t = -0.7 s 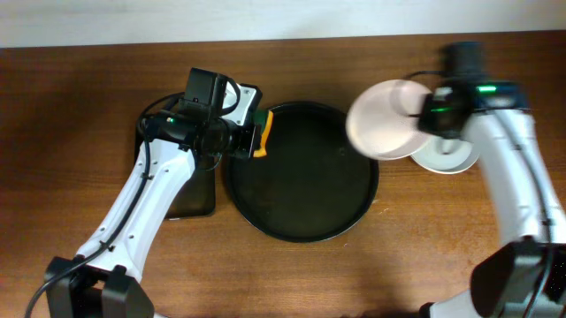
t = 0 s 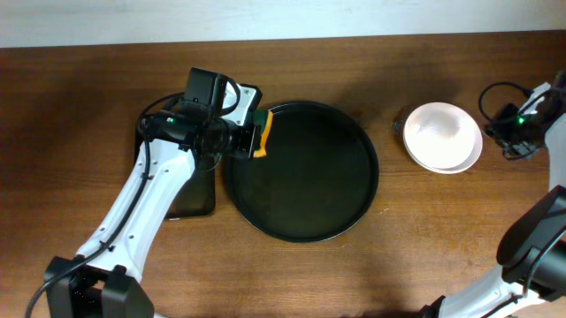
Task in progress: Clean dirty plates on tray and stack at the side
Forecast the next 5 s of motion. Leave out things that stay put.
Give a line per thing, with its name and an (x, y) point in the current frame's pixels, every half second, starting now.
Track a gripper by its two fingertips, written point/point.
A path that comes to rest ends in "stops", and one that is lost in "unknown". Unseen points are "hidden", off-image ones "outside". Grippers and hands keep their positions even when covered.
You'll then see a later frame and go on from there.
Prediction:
green and yellow sponge: (262, 133) (200, 143) (177, 156) (178, 170) stops
robot's left gripper: (259, 139)/(259, 139) (180, 131)/(181, 131) (159, 161)/(197, 155) (150, 142)/(192, 136) (150, 142)/(192, 136) (150, 141)/(192, 136) (150, 141)/(192, 136) (150, 141)/(192, 136) (134, 126)/(181, 121) (140, 226)/(188, 222) (129, 184)/(184, 189)
robot's right gripper: (480, 126)/(498, 141) (349, 147)/(380, 149) (326, 158)/(362, 153) (342, 138)/(379, 135) (424, 112)/(492, 91) (435, 213)/(504, 200) (385, 196)/(434, 183) (381, 202)/(427, 188) stops

